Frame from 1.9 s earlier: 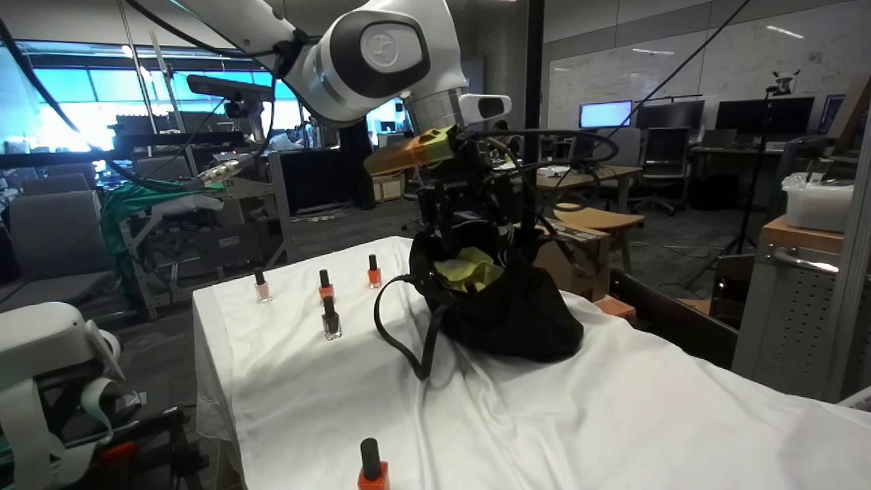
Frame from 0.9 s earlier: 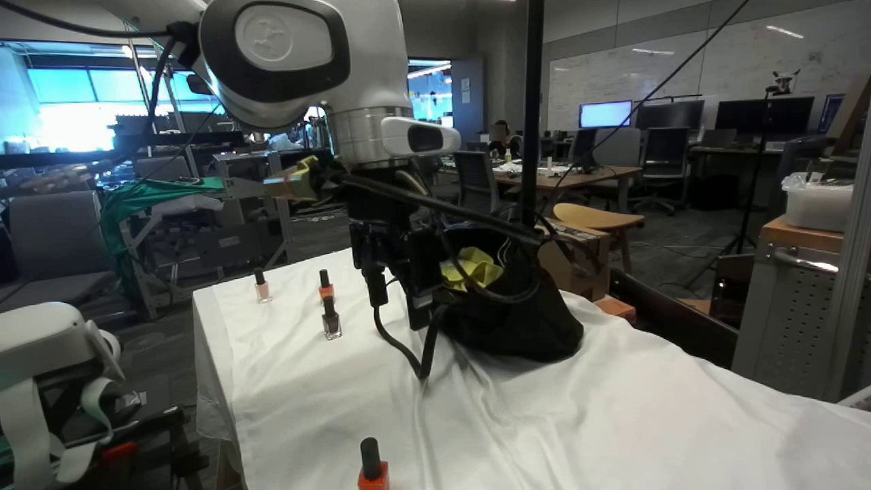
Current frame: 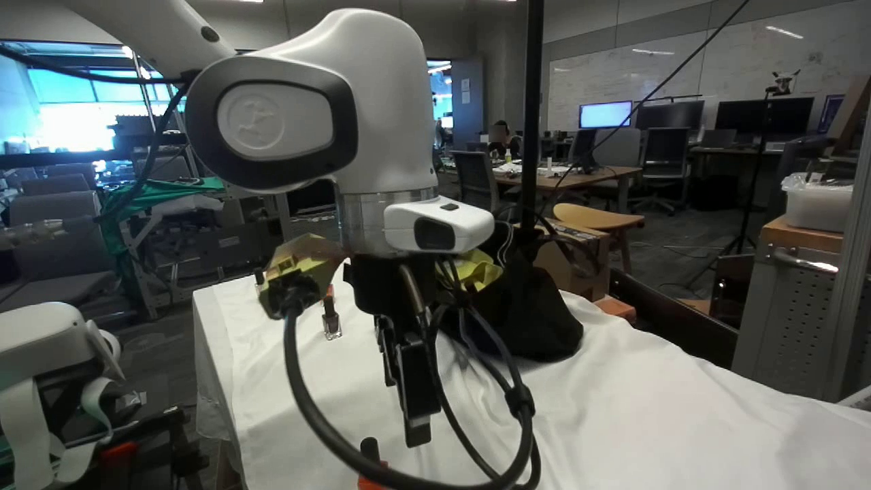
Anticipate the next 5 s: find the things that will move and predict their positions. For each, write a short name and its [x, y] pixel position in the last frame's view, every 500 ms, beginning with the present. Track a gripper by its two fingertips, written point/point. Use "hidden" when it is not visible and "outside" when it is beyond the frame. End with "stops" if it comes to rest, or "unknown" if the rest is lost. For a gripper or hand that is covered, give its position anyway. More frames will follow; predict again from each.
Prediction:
gripper: [420, 440]/[397, 386] [418, 478]/[401, 415] outside/[407, 438] outside/[408, 458] outside/[412, 473] outside/[413, 476] outside/[415, 472] outside/[405, 462] outside/[384, 449] outside/[373, 451] outside/[371, 448]

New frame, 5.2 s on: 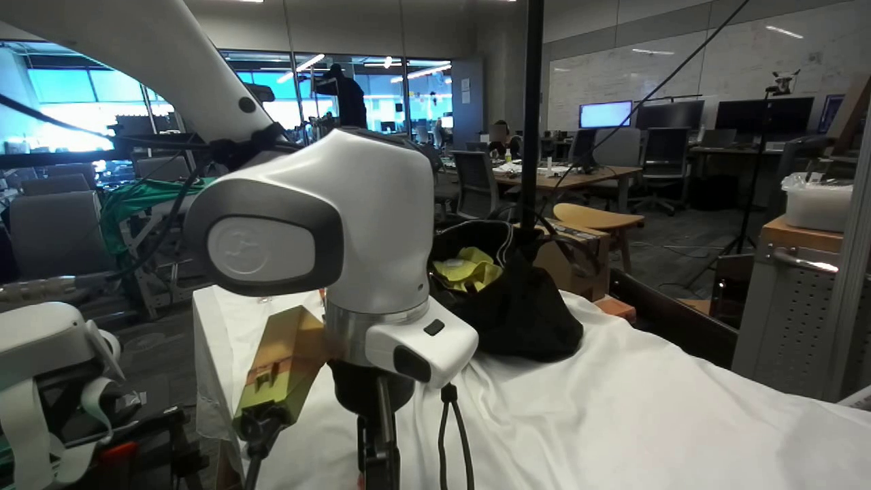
red nail polish bottle: [373, 472] [373, 472] [373, 472] [373, 472] [376, 466] [397, 419] [417, 343] [436, 266] [441, 233] [441, 231] hidden
gripper: outside/[369, 449] outside/[367, 453] outside/[367, 459] outside/[369, 482] outside/[370, 481] [410, 447]/[398, 426] [446, 336]/[430, 329] [463, 263]/[447, 260] [457, 238]/[442, 235] [463, 241]/[449, 237] [475, 240]/[446, 233]

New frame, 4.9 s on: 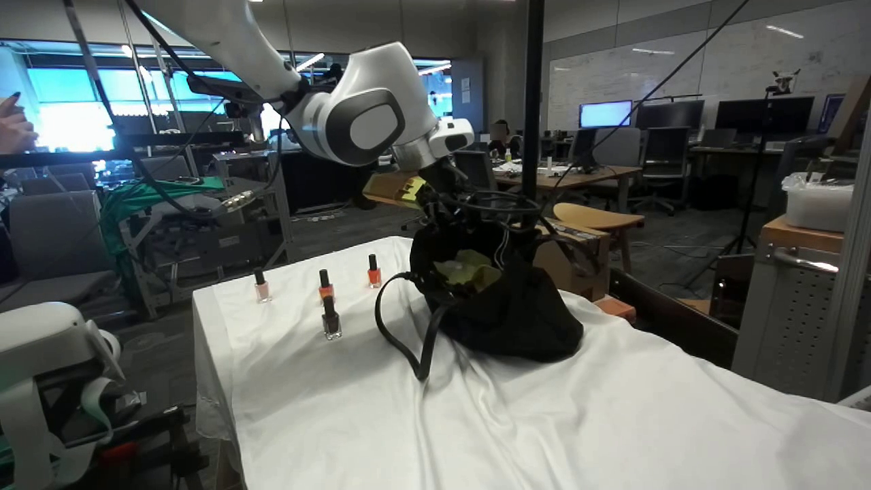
gripper: [473, 240]/[448, 234] [481, 243]/[446, 238] [468, 250]/[435, 246] [433, 266]/[406, 259] [390, 289]/[367, 279] [350, 317]/[330, 304] [334, 321]/[320, 306] [325, 323]/[322, 303] [332, 309]/[331, 290] [338, 306]/[341, 286] [341, 309]/[350, 287]

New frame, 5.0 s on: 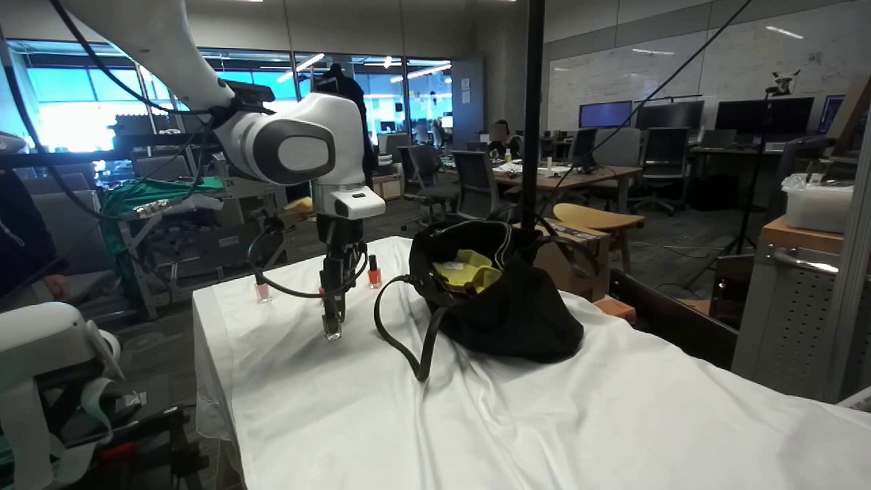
gripper: [341, 309]/[350, 287] [340, 314]/[357, 291] [333, 317]/[356, 295] [326, 322]/[354, 300] [318, 331]/[349, 309] [319, 324]/[354, 304] [320, 322]/[356, 303] [317, 329]/[354, 311] [316, 338]/[354, 320] stops

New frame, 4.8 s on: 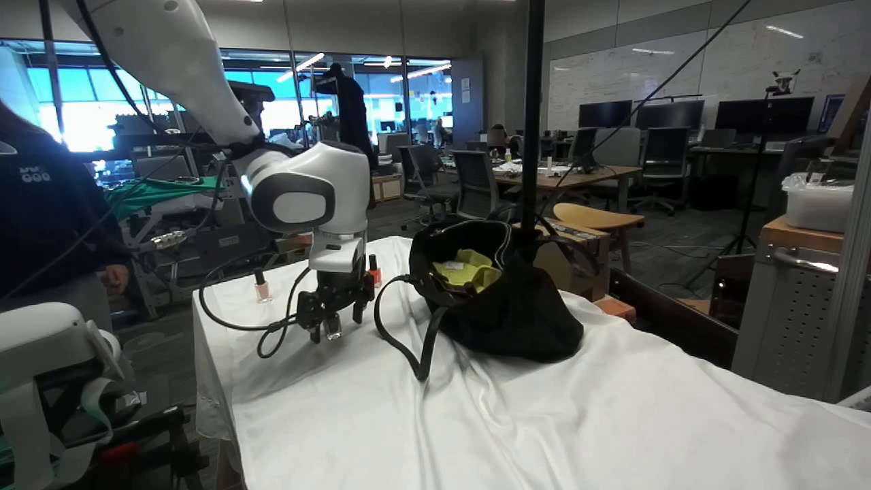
dark nail polish bottle: [331, 320] [331, 320] [331, 320] [331, 320] [331, 320] [331, 320] [330, 320] [329, 320] [327, 314] [327, 304] [360, 266]
gripper: [317, 341]/[356, 322] [319, 337]/[358, 319] [315, 326]/[353, 309] [308, 328]/[348, 312] [304, 335]/[344, 319] [304, 334]/[344, 319] [306, 334]/[343, 320] [317, 335]/[335, 328] [315, 336]/[332, 328] [316, 319]/[333, 311] [346, 283]/[361, 275]

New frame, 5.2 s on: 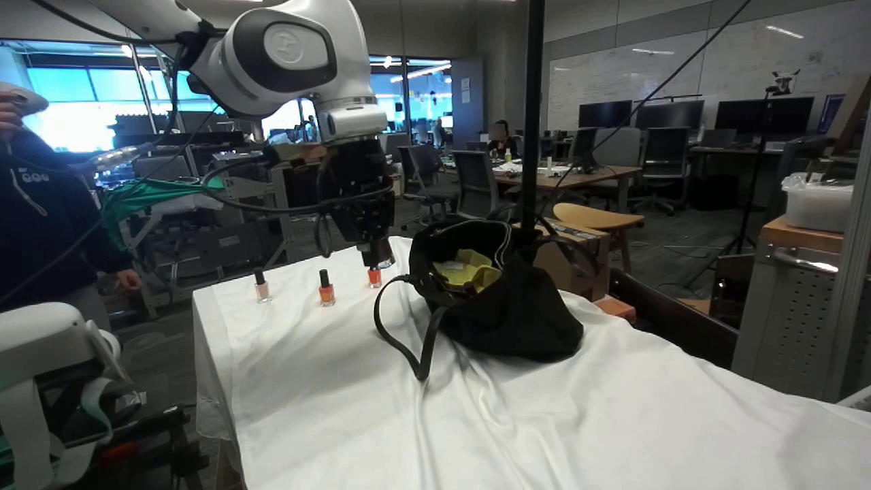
dark nail polish bottle: [381, 249] [444, 247] [467, 246] [483, 246] hidden hidden hidden hidden hidden hidden hidden
gripper: [371, 266]/[384, 258] [442, 256]/[449, 249] [483, 266]/[486, 258] [485, 262]/[491, 249] [463, 257]/[469, 244] [400, 267]/[416, 256] [307, 287]/[337, 275] [253, 314]/[287, 299] [279, 311]/[304, 294] [325, 294]/[339, 277] [346, 280]/[353, 264]

